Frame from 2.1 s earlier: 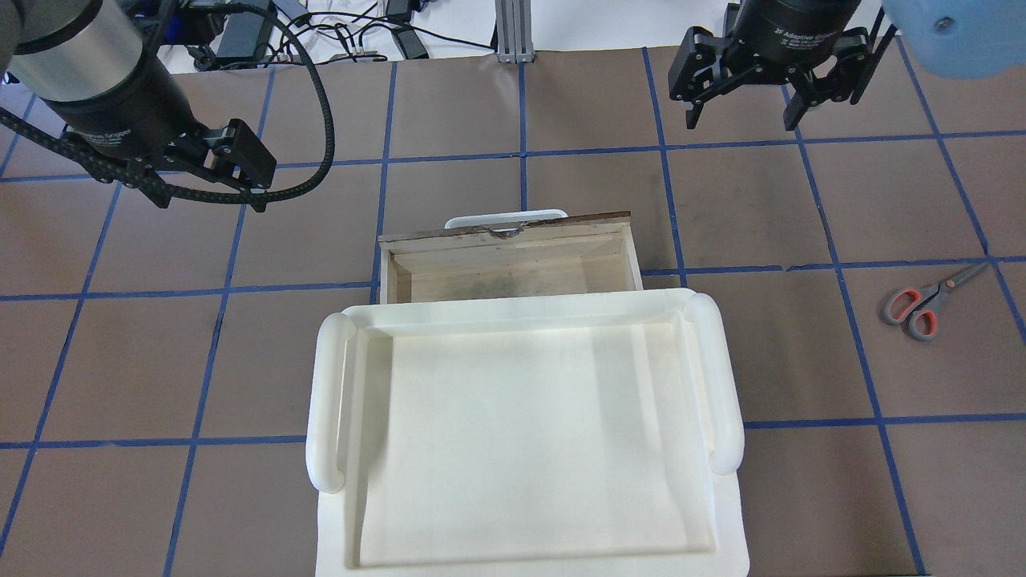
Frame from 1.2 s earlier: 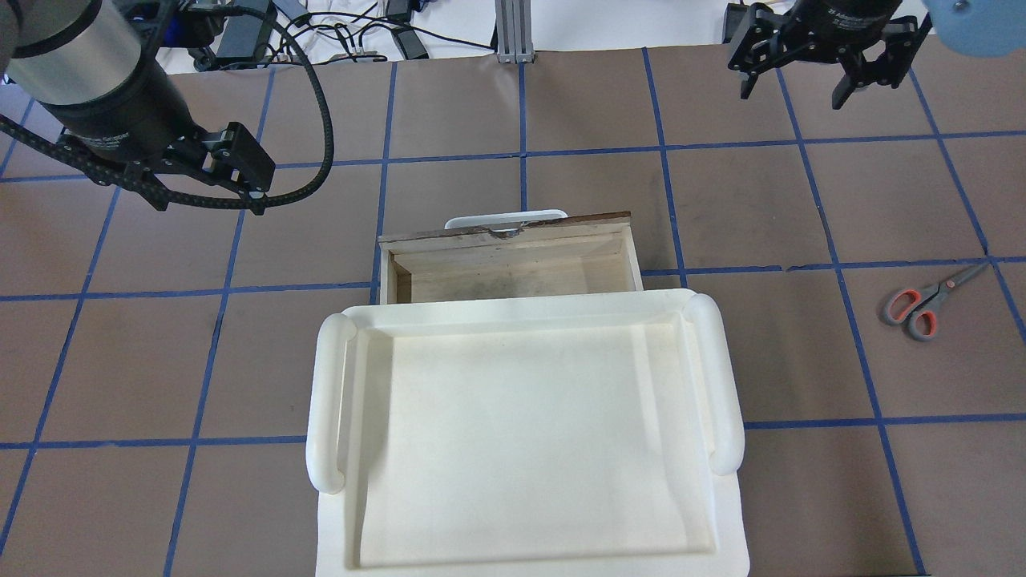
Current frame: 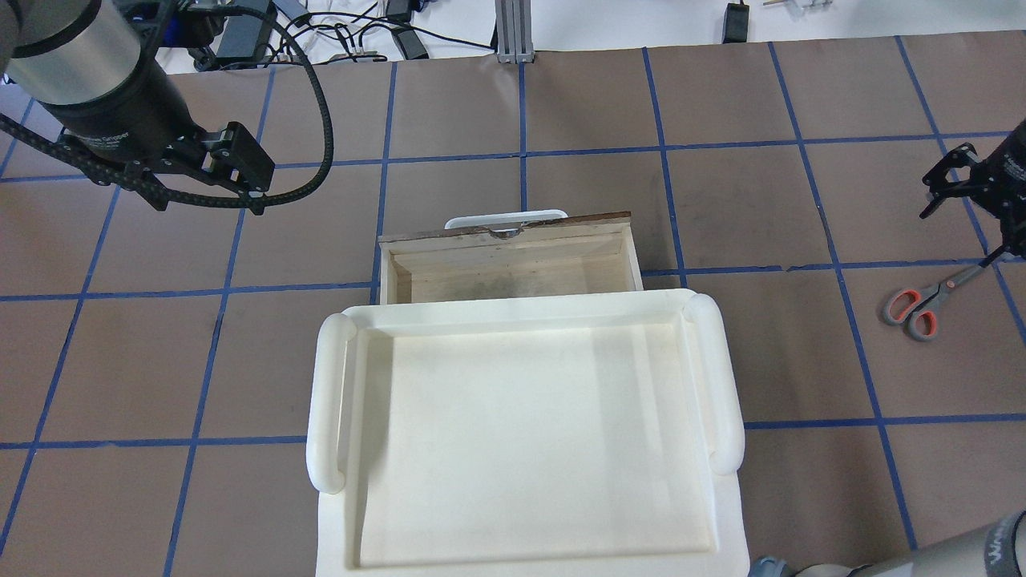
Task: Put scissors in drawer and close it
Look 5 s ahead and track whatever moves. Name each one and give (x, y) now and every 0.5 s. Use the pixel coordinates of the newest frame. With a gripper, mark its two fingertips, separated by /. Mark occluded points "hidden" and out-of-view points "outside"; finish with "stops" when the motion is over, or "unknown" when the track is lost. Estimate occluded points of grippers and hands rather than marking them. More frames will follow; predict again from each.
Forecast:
scissors with orange-grey handles: (930, 301) (930, 301) (930, 301) (930, 301) (930, 301) (930, 301) (931, 301) (937, 299) (920, 271) (857, 226) (736, 234)
robot's right gripper: (927, 217)/(983, 261) (938, 266)/(984, 308) (939, 280)/(978, 322) (935, 280)/(971, 320) (931, 277)/(966, 317) (922, 279)/(954, 315) (928, 284)/(947, 304) (932, 284)/(947, 299) (923, 255)/(937, 271) (864, 214)/(877, 232) (744, 221)/(753, 242)

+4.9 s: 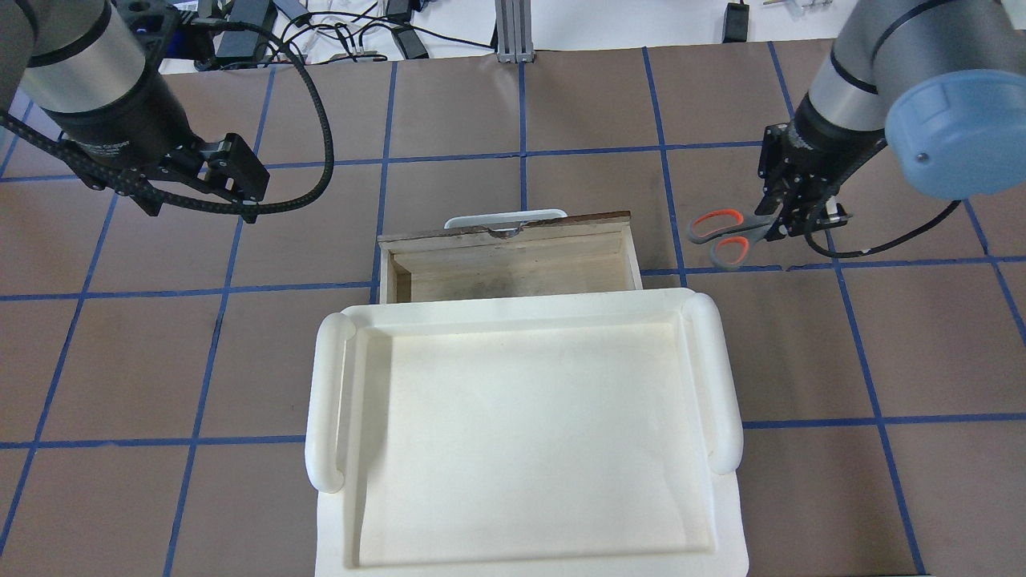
scissors with orange-grey handles: (749, 232) (648, 240) (579, 243) (523, 253) (500, 267) (493, 281) (493, 289) (495, 296) (495, 305) stops
robot's left gripper: (154, 208)/(246, 215) (158, 212)/(249, 219) (147, 211)/(239, 215) (126, 208)/(219, 209) (135, 209)/(226, 210) (141, 210)/(231, 210) (141, 209)/(231, 211) (140, 210)/(230, 210) (140, 211)/(230, 212) (142, 209)/(232, 210) (144, 203)/(234, 205)
robot's right gripper: (761, 219)/(771, 239) (661, 226)/(666, 248) (584, 227)/(586, 249) (533, 237)/(534, 258) (516, 254)/(517, 275) (507, 274)/(508, 294) (507, 281)/(508, 302) (511, 291)/(511, 311) (500, 300)/(500, 320) (498, 292)/(498, 319) (502, 255)/(505, 287)

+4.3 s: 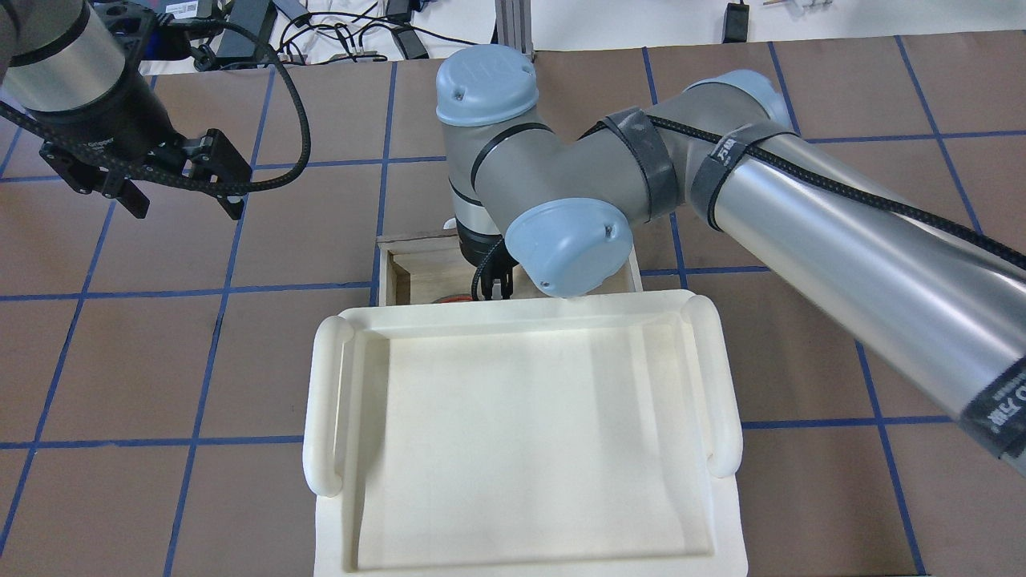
robot's left gripper: (141, 210)/(231, 211) (142, 206)/(232, 207) (163, 183)/(252, 185) (229, 147)/(313, 148) (318, 133)/(393, 134) (390, 150)/(456, 147) (423, 181)/(484, 175) (441, 205)/(501, 197) (442, 222)/(503, 213) (445, 230)/(508, 217) (441, 216)/(504, 203)
robot's right gripper: (498, 296)/(498, 321) (499, 272)/(501, 304) (529, 209)/(536, 243) (681, 138)/(709, 180) (806, 112)/(892, 159) (788, 120)/(890, 141) (734, 99)/(830, 110) (724, 99)/(817, 101) (722, 102)/(814, 104) stops

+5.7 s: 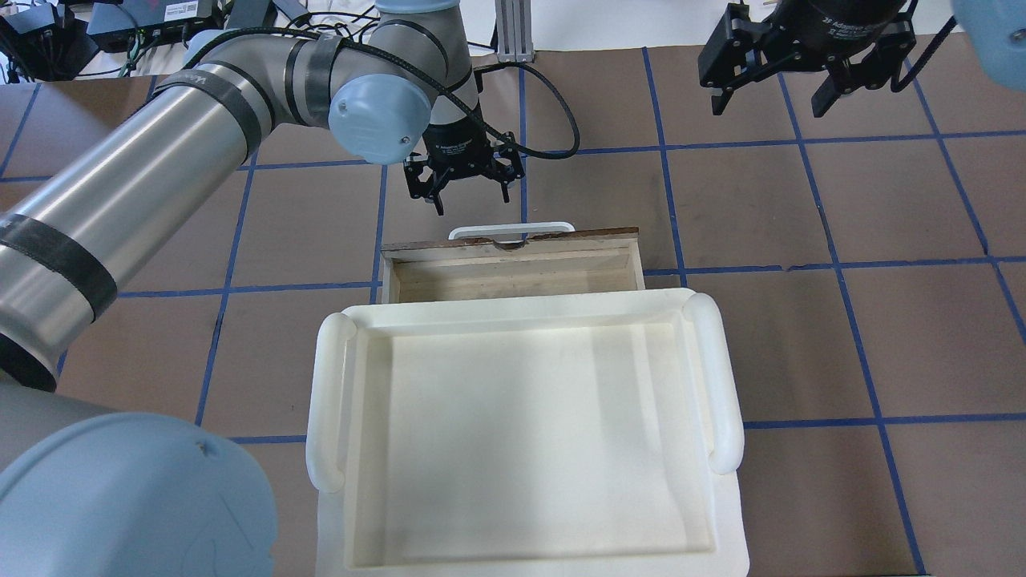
wooden drawer with white handle: (513, 288) (513, 288) (513, 296) (515, 314) (513, 330) (514, 345) (515, 346) hidden hidden hidden hidden
robot's left gripper: (440, 211)/(500, 199) (436, 235)/(497, 224) (436, 245)/(499, 233) (435, 261)/(499, 249) (429, 282)/(494, 271) (425, 301)/(491, 290) (420, 322)/(487, 312) (418, 338)/(486, 327) (409, 304)/(476, 289) (357, 199)/(427, 186) (232, 114)/(312, 111)

